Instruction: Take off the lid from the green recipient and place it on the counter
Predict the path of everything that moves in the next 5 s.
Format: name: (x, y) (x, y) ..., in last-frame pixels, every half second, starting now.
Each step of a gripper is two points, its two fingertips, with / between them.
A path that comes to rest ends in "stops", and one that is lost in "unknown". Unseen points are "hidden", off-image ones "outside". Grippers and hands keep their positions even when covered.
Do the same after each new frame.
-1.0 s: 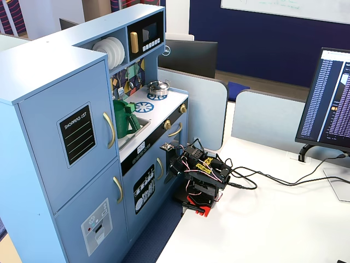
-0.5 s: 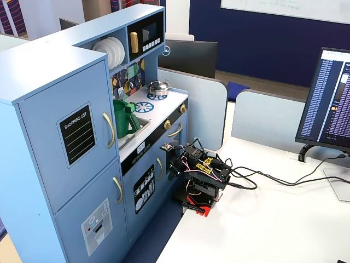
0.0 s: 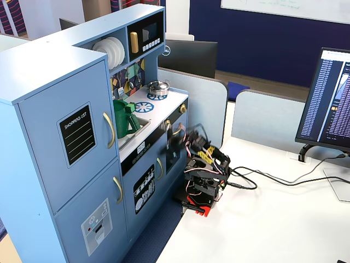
green lid: (120, 106) (120, 106) (120, 106) (120, 106) (120, 106) (120, 106) (120, 105) (121, 100) (131, 96) (146, 97) (150, 106)
black robot gripper: (162, 153)/(166, 148) (145, 116)/(154, 110) (136, 115)/(146, 107) (130, 117)/(141, 108) (126, 113)/(135, 104) (125, 112)/(134, 105) (125, 110)/(133, 104) (126, 104)/(135, 100) (138, 99)/(146, 95) (152, 101)/(159, 98) (155, 110)/(162, 107)

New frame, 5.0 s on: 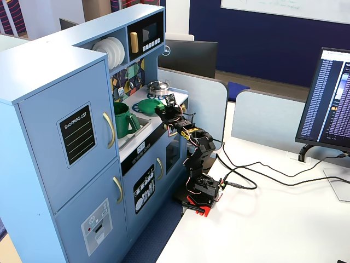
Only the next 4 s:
black robot gripper: (155, 110)/(162, 107) (155, 112)/(163, 109) (150, 112)/(164, 108) (155, 130)/(165, 127) (153, 157)/(160, 151) (153, 175)/(156, 172) (157, 180)/(158, 178) (163, 182)/(164, 181) (166, 184)/(167, 182)

